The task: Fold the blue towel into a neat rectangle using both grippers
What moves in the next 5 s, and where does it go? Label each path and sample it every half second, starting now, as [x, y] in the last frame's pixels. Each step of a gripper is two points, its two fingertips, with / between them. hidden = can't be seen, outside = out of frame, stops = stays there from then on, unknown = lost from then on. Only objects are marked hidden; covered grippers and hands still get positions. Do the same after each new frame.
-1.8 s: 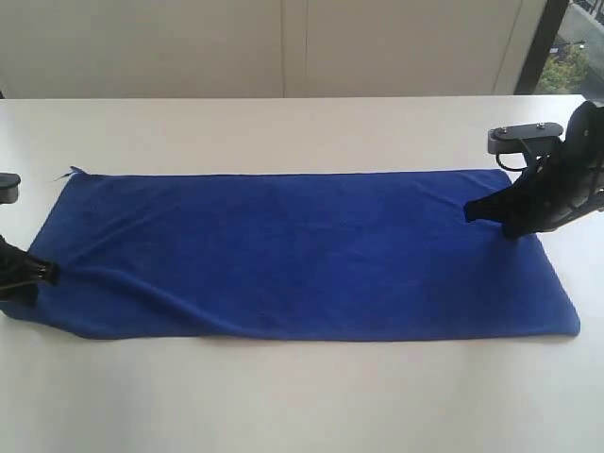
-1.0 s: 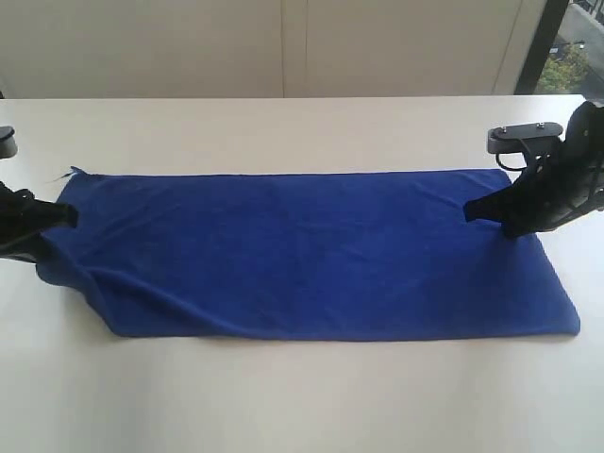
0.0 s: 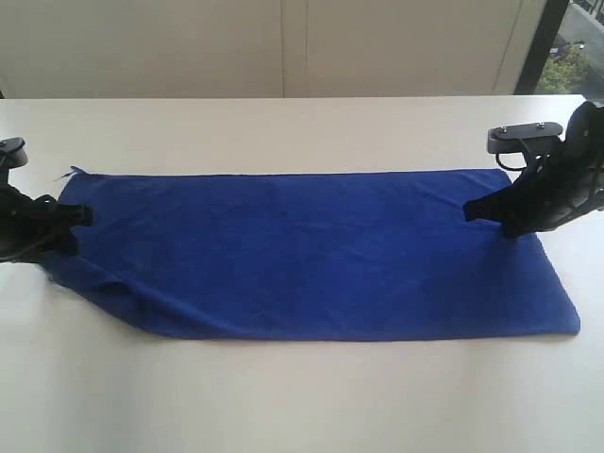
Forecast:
blue towel: [306, 255] [305, 255] [305, 255] [305, 255] [301, 256] [296, 257] [294, 257] [291, 259] stops
robot's left gripper: [37, 259]/[79, 245] [34, 257]/[77, 249] [37, 272]/[78, 265] [66, 270]/[72, 269] [51, 272]/[57, 272] [12, 283]/[19, 283] outside/[39, 282] [6, 280]/[46, 280] [20, 314]/[23, 314] [9, 329]/[12, 330] [8, 294]/[11, 295]
robot's right gripper: [506, 234]/[507, 234] [506, 234]/[506, 234] [506, 234]/[506, 234] [506, 233]/[506, 233] [505, 233]/[505, 233] [505, 233]/[505, 233] [505, 233]/[505, 233] [505, 233]/[505, 233] [505, 233]/[505, 233] [505, 233]/[505, 233] [513, 210]/[513, 210]

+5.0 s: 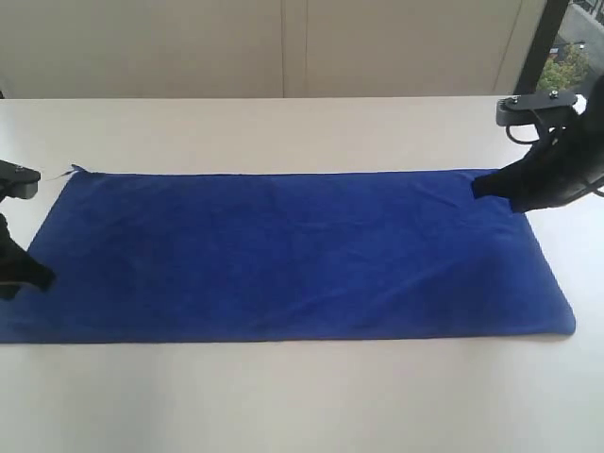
blue towel: [287, 258] [287, 258] [287, 258] [290, 258] [290, 258] [290, 258] [290, 258] [290, 258] [290, 258] [309, 257] [339, 254]
robot's left gripper: [8, 294]/[11, 295] [27, 267]/[31, 267] [29, 261]/[33, 262] [29, 261]/[33, 261] [26, 226]/[30, 226] outside outside stops
robot's right gripper: [513, 210]/[513, 210] [525, 279]/[525, 279] [529, 290]/[529, 290] [538, 290]/[538, 290] [539, 227]/[539, 227] [546, 199]/[546, 199] [550, 198]/[550, 198] [541, 213]/[543, 213] [502, 236]/[538, 239] [524, 235]/[525, 235] outside

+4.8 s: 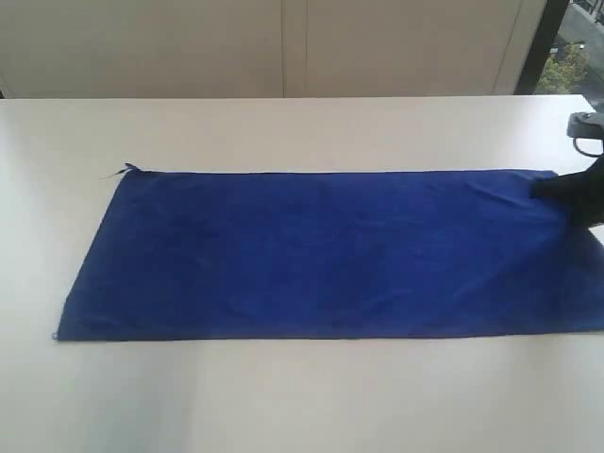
blue towel: [339, 256] [340, 251] [341, 246] [322, 248] [299, 251] [275, 255] [275, 255] [275, 255] [275, 255] [333, 246] [362, 267]
robot's right gripper: [575, 226]/[577, 226] outside [521, 130]/[523, 130] [313, 99]/[314, 99] [185, 195]/[186, 194] [159, 214]/[185, 204] [193, 166]/[224, 149] [368, 164]/[368, 164] [365, 187]/[365, 187] [448, 215]/[449, 215] [483, 255]/[483, 255]

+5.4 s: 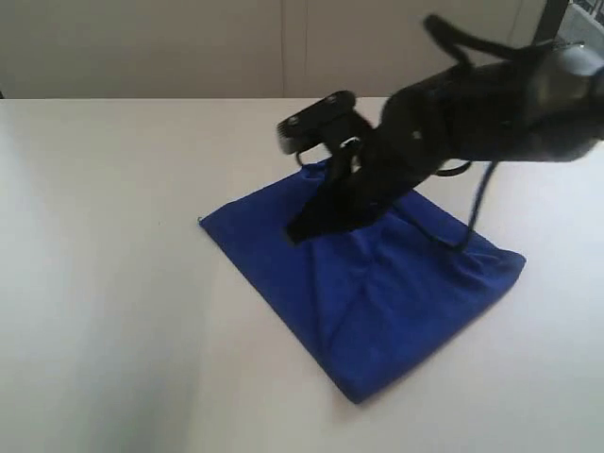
blue towel: [362, 267] [362, 267] [352, 259] [342, 251] [333, 244] [333, 244] [336, 246] [326, 246] [311, 249] [305, 250] [305, 250]
robot's right gripper: [333, 218]/[333, 218] [284, 264]/[284, 264] [263, 280]/[264, 280] [231, 235]/[231, 235] [230, 191]/[230, 191] [232, 257]/[232, 257] [228, 265]/[228, 265] [233, 307]/[233, 307] [196, 292]/[196, 292] [250, 161]/[250, 161] [395, 169]/[395, 169]

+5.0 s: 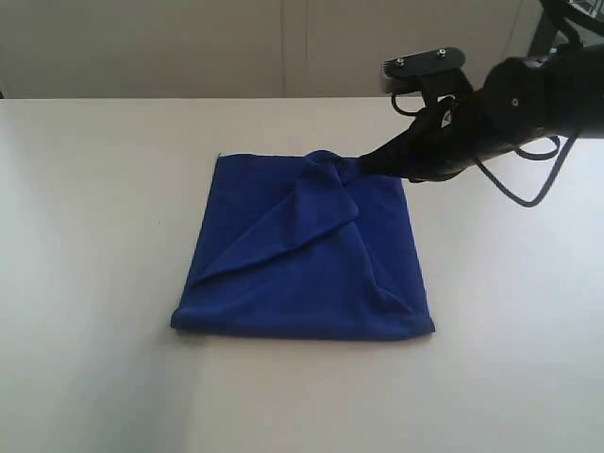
robot's left gripper: outside outside outside outside outside outside outside outside outside [259, 176]/[262, 177] [307, 182]/[312, 185]
robot's right gripper: [395, 169]/[395, 169] [389, 177]/[389, 177] [358, 194]/[358, 194] [334, 209]/[334, 209] [298, 222]/[298, 222] [311, 189]/[311, 189] [394, 164]/[394, 164] [434, 168]/[434, 168] [502, 163]/[502, 163] [520, 172]/[521, 172] [525, 165]/[525, 165]

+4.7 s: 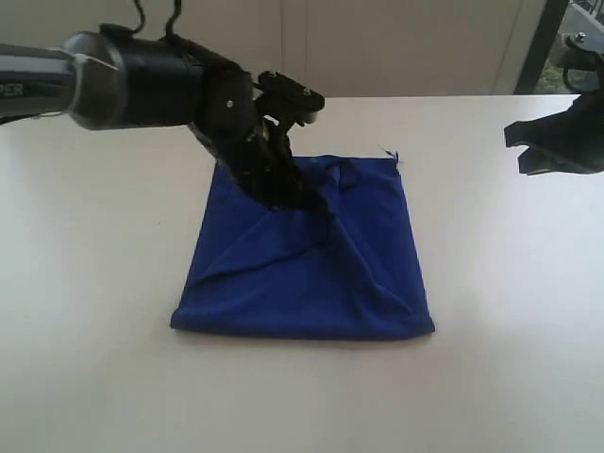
robot's left gripper: [283, 194]/[285, 195] [321, 188]/[340, 206] [330, 200]/[350, 227] [323, 190]/[333, 203] [285, 141]/[287, 143] [313, 154]/[316, 157] [339, 189]/[360, 219] [349, 201]/[357, 222] [349, 203]/[353, 212] [263, 138]/[266, 142] [187, 149]/[191, 152]
robot's right gripper: [523, 168]/[523, 168] [525, 165]/[525, 165] [526, 164]/[526, 164] [526, 161]/[526, 161] [526, 160]/[526, 160] [515, 157]/[515, 157] [515, 157]/[515, 157] [515, 156]/[515, 156] [515, 156]/[515, 156] [516, 155]/[516, 155] [459, 167]/[459, 167]

